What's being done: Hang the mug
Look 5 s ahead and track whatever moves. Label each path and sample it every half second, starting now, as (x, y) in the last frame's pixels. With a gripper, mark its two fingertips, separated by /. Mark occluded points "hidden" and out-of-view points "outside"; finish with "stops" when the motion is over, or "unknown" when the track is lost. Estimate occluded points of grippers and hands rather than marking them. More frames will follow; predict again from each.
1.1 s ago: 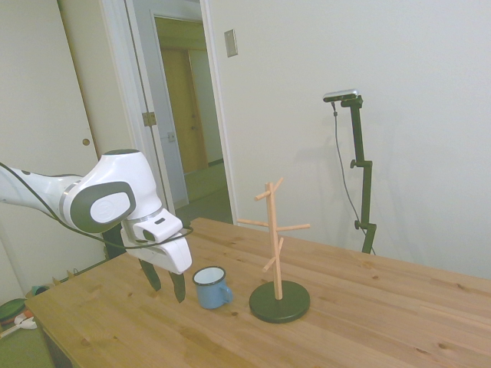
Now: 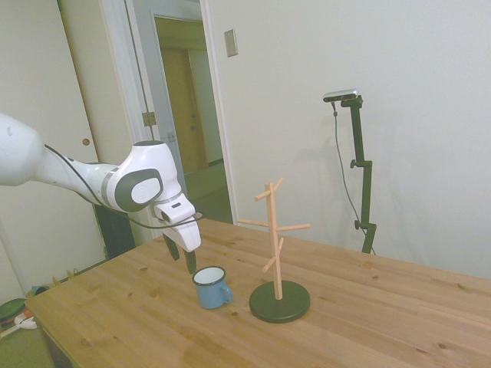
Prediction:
blue mug: (211, 287) (211, 287) (211, 287) (211, 287) (211, 287) (205, 290) (203, 291) (188, 262) (187, 232) (212, 210) (229, 196)
gripper: (192, 270)/(177, 258) (203, 271)/(188, 258) (205, 276)/(191, 263) (207, 285)/(193, 271) (202, 286)/(195, 279) (199, 284)/(197, 282) (199, 286)/(199, 286) (174, 262)/(174, 262) (172, 237)/(172, 237) (187, 205)/(187, 205) (213, 198)/(213, 198)

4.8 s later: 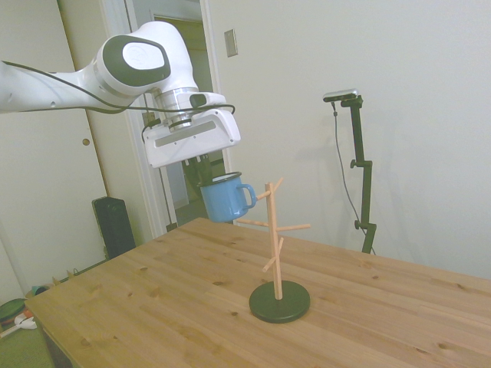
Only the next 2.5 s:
blue mug: (226, 197) (234, 194) (237, 194) (240, 193) (244, 191) (245, 189)
gripper: (208, 202)/(208, 202) (216, 197)/(216, 197) (216, 200)/(216, 200) (222, 197)/(222, 197) (227, 192)/(227, 192) (228, 189)/(228, 189)

